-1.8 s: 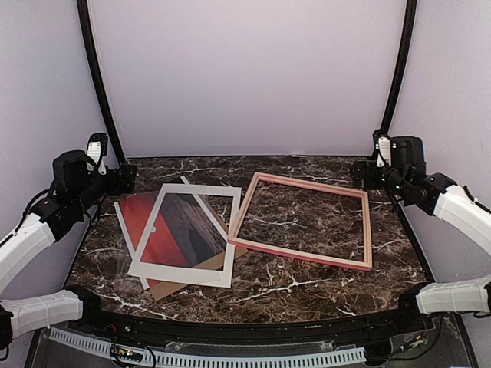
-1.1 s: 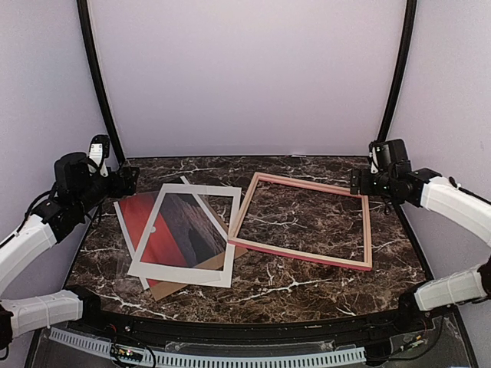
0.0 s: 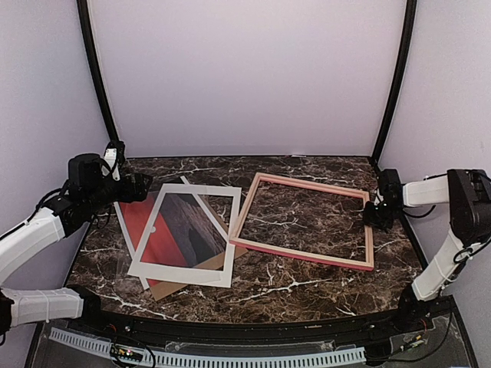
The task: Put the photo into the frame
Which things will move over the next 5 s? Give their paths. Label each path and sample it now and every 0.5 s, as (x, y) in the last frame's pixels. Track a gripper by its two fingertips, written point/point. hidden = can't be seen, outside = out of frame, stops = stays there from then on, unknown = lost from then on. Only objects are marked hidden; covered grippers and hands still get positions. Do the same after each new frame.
pink wooden picture frame: (306, 219) (314, 215) (318, 214) (318, 215) (318, 215) (318, 215) (313, 211) (310, 205) (301, 207) (302, 212) (303, 214)
robot's left gripper: (125, 177)/(152, 178) (129, 178)/(155, 180) (132, 179)/(158, 180) (133, 179)/(158, 180) (134, 179)/(159, 181) (135, 180)/(161, 182) (136, 180)/(161, 183) stops
robot's right gripper: (365, 222)/(372, 224) (373, 228)/(378, 232) (374, 233)/(378, 238) (364, 230)/(380, 246) (357, 178)/(382, 186) (348, 195)/(370, 194) (359, 208)/(370, 208) (352, 227)/(362, 228) (341, 240)/(349, 241) (346, 251)/(361, 254) (344, 219)/(364, 221)

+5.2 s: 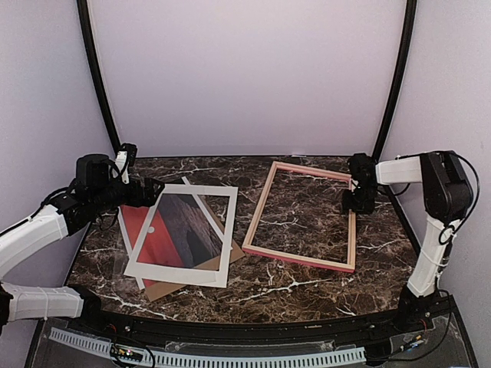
pink wooden picture frame: (303, 214) (314, 223) stops
robot's left gripper: (139, 182)/(164, 185) (140, 181)/(165, 185) (138, 187)/(164, 190) (117, 206)/(140, 200) (103, 227)/(124, 216) (114, 238)/(132, 225) (122, 238)/(135, 227) (129, 225)/(136, 215) (127, 227)/(135, 216) (127, 228)/(133, 219) (138, 223)/(138, 222)
robot's right gripper: (346, 211)/(360, 212) (356, 215)/(362, 215) (348, 216)/(368, 215) (238, 201)/(260, 197) (192, 237)/(211, 235) (189, 236)/(208, 236) (195, 233)/(213, 234) (198, 233)/(216, 233) stops

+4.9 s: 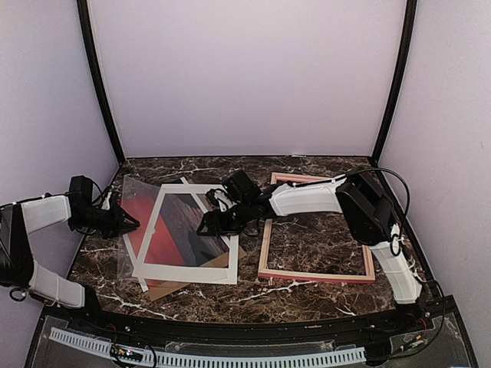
pink wooden picture frame: (316, 225) (316, 225) (316, 225) (313, 227) (298, 233) (285, 238) stops
white mat border: (192, 232) (193, 232) (193, 232) (192, 232) (189, 233) (180, 235) stops
brown backing board: (180, 240) (180, 240) (180, 240) (180, 240) (177, 239) (170, 238) stops
clear plastic sheet: (173, 231) (155, 204) (159, 194) (164, 186) (175, 178) (215, 186) (280, 206) (299, 218) (292, 228) (287, 236) (288, 236)
robot's left gripper: (137, 226)/(139, 224) (130, 183)/(131, 182) (137, 161)/(137, 161) (140, 158)/(140, 158) (150, 147)/(151, 147) (192, 150)/(192, 150) (277, 173)/(277, 173) (279, 208)/(279, 208) (264, 228)/(264, 228) (255, 230)/(255, 230) (258, 228)/(259, 228)
robot's right gripper: (199, 235)/(215, 234) (242, 212)/(264, 211) (349, 219)/(370, 222) (357, 229)/(365, 229) (344, 233)/(349, 233) (324, 234)/(340, 235) (353, 215)/(371, 220) (356, 215)/(374, 220) (351, 218)/(368, 223) (342, 224)/(359, 229) (339, 225)/(356, 230)

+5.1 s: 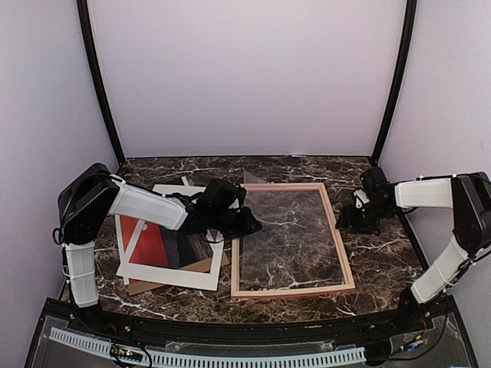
robot's left gripper: (258, 228)/(260, 227) (253, 230)/(264, 226) (248, 232)/(263, 229) (249, 232)/(264, 230) (249, 235)/(263, 233) (248, 236)/(263, 234) (245, 235)/(262, 234) (237, 231)/(255, 231) (229, 226)/(248, 228) (202, 205)/(223, 207) (174, 192)/(198, 195)
robot's right gripper: (336, 226)/(353, 230) (332, 227)/(349, 231) (331, 230)/(338, 232) (335, 236)/(340, 238) (332, 224)/(347, 228) (293, 231)/(307, 232) (285, 236)/(299, 238) (285, 236)/(298, 238) (286, 236)/(300, 238) (306, 224)/(325, 225) (335, 232)/(351, 232)

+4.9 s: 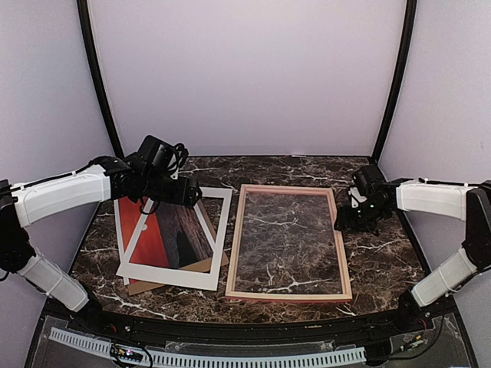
pink wooden picture frame: (288, 241) (289, 241) (292, 239) (295, 235) stops
clear plastic sheet: (288, 241) (289, 241) (292, 239) (295, 235) stops
robot's left gripper: (176, 192)/(200, 194) (173, 197)/(197, 200) (180, 207)/(202, 210) (177, 209)/(201, 213) (176, 212)/(200, 217) (158, 206)/(184, 206) (136, 216)/(159, 208) (129, 213)/(149, 203) (132, 221)/(151, 212) (137, 223)/(152, 215) (141, 226)/(154, 217)
robot's right gripper: (335, 227)/(353, 228) (339, 237)/(346, 237) (339, 235)/(349, 235) (340, 226)/(349, 226) (342, 225)/(354, 224) (326, 203)/(342, 204) (231, 230)/(247, 229) (209, 245)/(226, 245) (212, 238)/(230, 239) (208, 233)/(224, 237) (212, 231)/(224, 236)

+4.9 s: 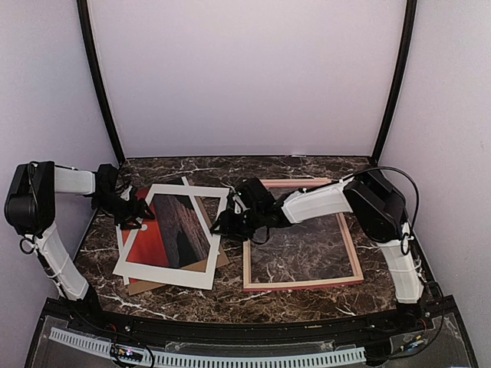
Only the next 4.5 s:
white mat border: (176, 234) (172, 233) (173, 233) (177, 234) (177, 234) (178, 234) (181, 231) (183, 227) stops
red sunset photo: (165, 228) (169, 229) (172, 229) stops
brown backing board: (170, 238) (175, 238) (179, 239) stops
robot's left gripper: (141, 226)/(154, 217) (144, 227)/(156, 219) (153, 229)/(165, 222) (148, 212)/(163, 207) (131, 216)/(148, 210) (132, 220)/(148, 215) (142, 222)/(154, 217) (146, 224)/(157, 218) (152, 227)/(161, 225) (151, 226)/(155, 226)
robot's right gripper: (212, 231)/(224, 236) (209, 229)/(219, 235) (206, 226)/(212, 231) (212, 230)/(221, 234) (213, 231)/(225, 235) stops

